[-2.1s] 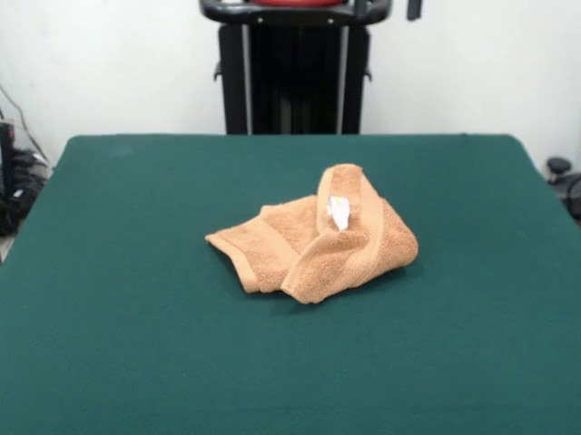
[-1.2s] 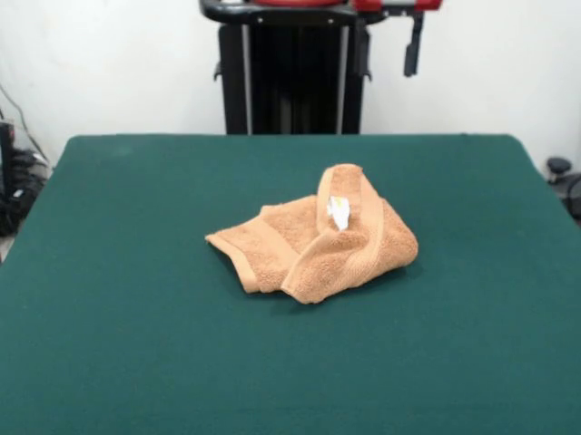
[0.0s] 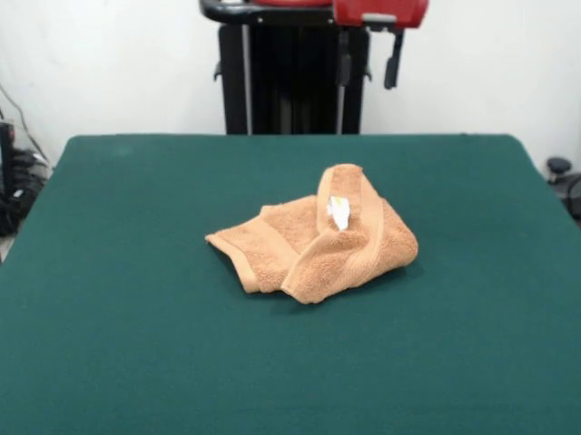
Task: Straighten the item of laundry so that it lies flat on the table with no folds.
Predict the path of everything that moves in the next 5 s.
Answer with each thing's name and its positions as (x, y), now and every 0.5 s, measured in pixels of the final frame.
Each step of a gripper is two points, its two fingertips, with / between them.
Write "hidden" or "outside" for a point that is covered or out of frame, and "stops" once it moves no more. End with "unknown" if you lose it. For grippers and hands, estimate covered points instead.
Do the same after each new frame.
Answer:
gripper: (387, 85)/(353, 83) (373, 103)/(339, 99) (358, 110)/(325, 104) (352, 109)/(319, 102) (352, 109)/(319, 102) (342, 121)/(310, 114) (336, 136)/(304, 128) (327, 146)/(296, 138) (331, 156)/(300, 148) (342, 158)/(311, 152) (352, 168)/(320, 162)

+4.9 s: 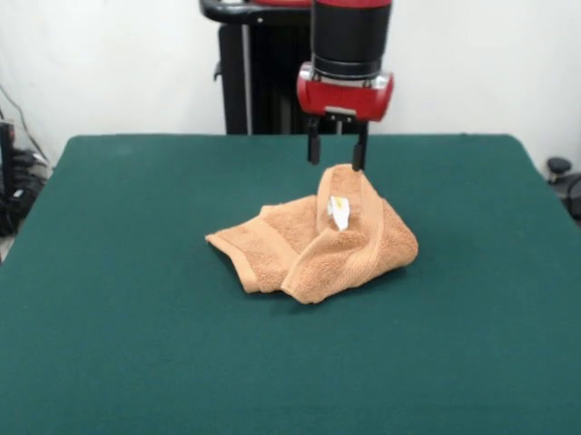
gripper: (352, 168)/(320, 162) (352, 182)/(321, 177) (343, 189)/(312, 183) (340, 197)/(309, 191) (342, 202)/(312, 196) (343, 201)/(312, 195) (341, 202)/(310, 196) (341, 210)/(311, 204) stops

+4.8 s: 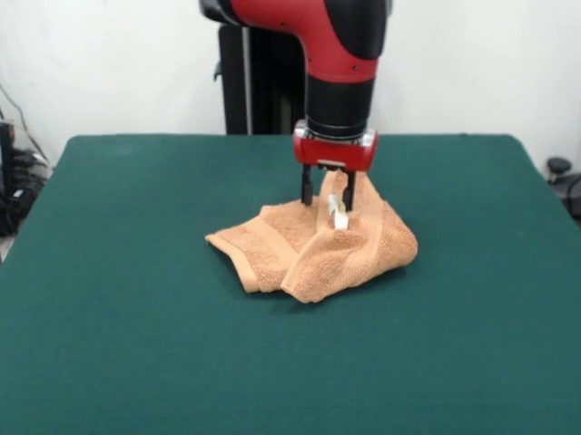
orange towel: (322, 240) (322, 240) (322, 240) (323, 241) (322, 242) (322, 242) (323, 242) (324, 241) (331, 240) (337, 238) (359, 235)
gripper: (342, 210)/(313, 205) (343, 209)/(314, 205) (344, 211)/(314, 208) (344, 212)/(315, 209) (345, 213)/(316, 210) (336, 212)/(336, 212) (336, 212)/(336, 212) (338, 210)/(337, 210) (363, 206)/(363, 206) (387, 206)/(386, 206) (430, 212)/(430, 212)

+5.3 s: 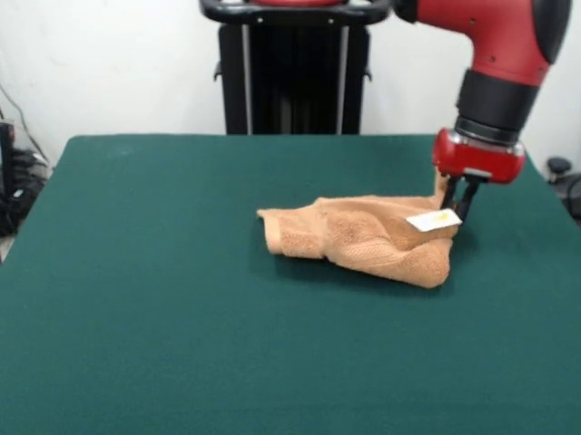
orange towel: (371, 234) (386, 230) (388, 232) (406, 234) (425, 243) (422, 253) (412, 260) (411, 259) (413, 259) (417, 259) (420, 258)
gripper: (447, 224)/(446, 224) (461, 238)/(461, 238) (460, 242)/(460, 242) (480, 250)/(480, 250) (515, 255)/(514, 255) (533, 266)/(501, 259) (499, 261)/(463, 252) (484, 250)/(449, 242) (488, 250)/(453, 242) (476, 247)/(476, 247) (485, 253)/(485, 253)

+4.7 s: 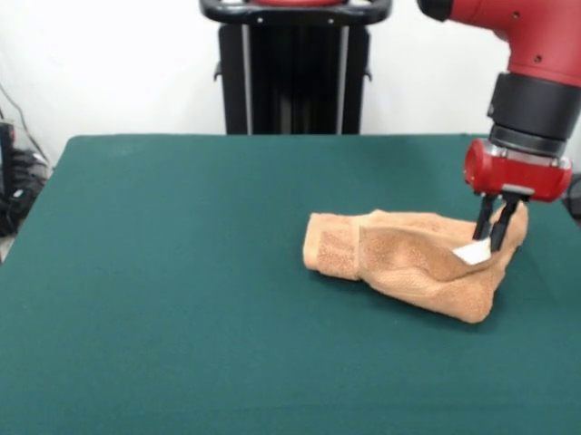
orange towel: (419, 258) (422, 258) (442, 259) (451, 262) (450, 264) (447, 265) (414, 260) (361, 240) (354, 229) (361, 222) (374, 217)
gripper: (484, 251)/(484, 251) (485, 251)/(485, 251) (528, 243)/(528, 243) (552, 250)/(552, 250) (548, 253)/(548, 253) (533, 256)/(533, 256) (438, 230)/(438, 230) (332, 188)/(332, 188) (337, 170)/(337, 170) (353, 150)/(353, 150) (389, 142)/(389, 142)

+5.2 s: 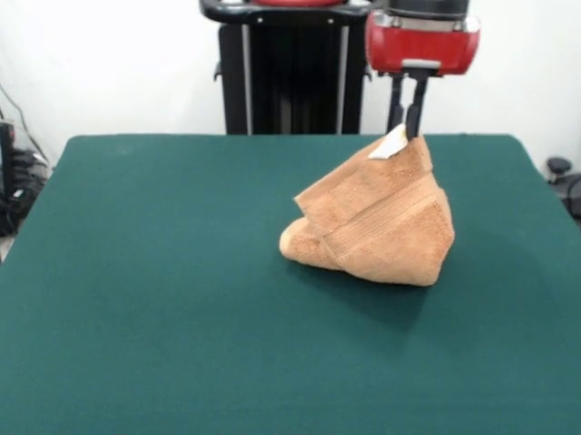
orange towel: (379, 215) (396, 212) (399, 226) (401, 238) (404, 247) (409, 256) (414, 266) (415, 271) (416, 274) (421, 275) (435, 276)
gripper: (403, 137)/(403, 137) (419, 131)/(419, 131) (422, 153)/(422, 153) (428, 177)/(428, 177) (421, 187)/(421, 187) (423, 197)/(423, 197) (459, 213)/(459, 213) (481, 235)/(481, 235) (505, 262)/(505, 262) (522, 279)/(522, 279) (543, 284)/(543, 284)

